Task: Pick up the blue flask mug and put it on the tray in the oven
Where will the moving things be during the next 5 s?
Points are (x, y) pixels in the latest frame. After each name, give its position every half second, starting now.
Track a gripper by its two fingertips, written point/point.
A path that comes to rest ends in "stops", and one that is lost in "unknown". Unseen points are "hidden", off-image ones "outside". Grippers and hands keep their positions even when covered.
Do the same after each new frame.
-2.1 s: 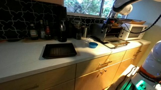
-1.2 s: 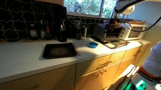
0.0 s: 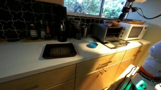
gripper: (121, 21)/(119, 23) (118, 21)/(116, 22) (116, 22)/(114, 23) (115, 22)/(113, 23) (114, 22)/(113, 23) (114, 22)/(113, 23) (114, 23)/(113, 24) (114, 23)/(113, 24) (113, 23)/(113, 24) (113, 22)/(113, 22) (115, 19)/(115, 19)

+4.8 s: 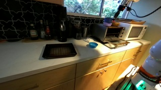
blue mug: (108, 20) (111, 22) (114, 24) (116, 26) (116, 30) (115, 33) (115, 33) (113, 32) (112, 31) (111, 32) (109, 32)
gripper: (114, 20)/(113, 20) (118, 18)/(118, 18) (121, 21)/(121, 21) (123, 28)/(123, 28) (122, 32)/(122, 32) (121, 33)/(121, 34) (120, 33)/(119, 34) (118, 32)/(118, 32) (116, 32)/(116, 32) (115, 32)/(114, 32) (113, 32)/(112, 32)

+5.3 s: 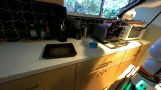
gripper: (113, 32)/(112, 32) (114, 31)/(111, 32) (114, 33)/(112, 33) (114, 33)/(114, 33) (113, 33)/(113, 33) (112, 33)/(112, 33) (112, 33)/(112, 33) (112, 33)/(112, 33) (112, 32)/(112, 32) (114, 32)/(114, 32) (119, 31)/(118, 31)

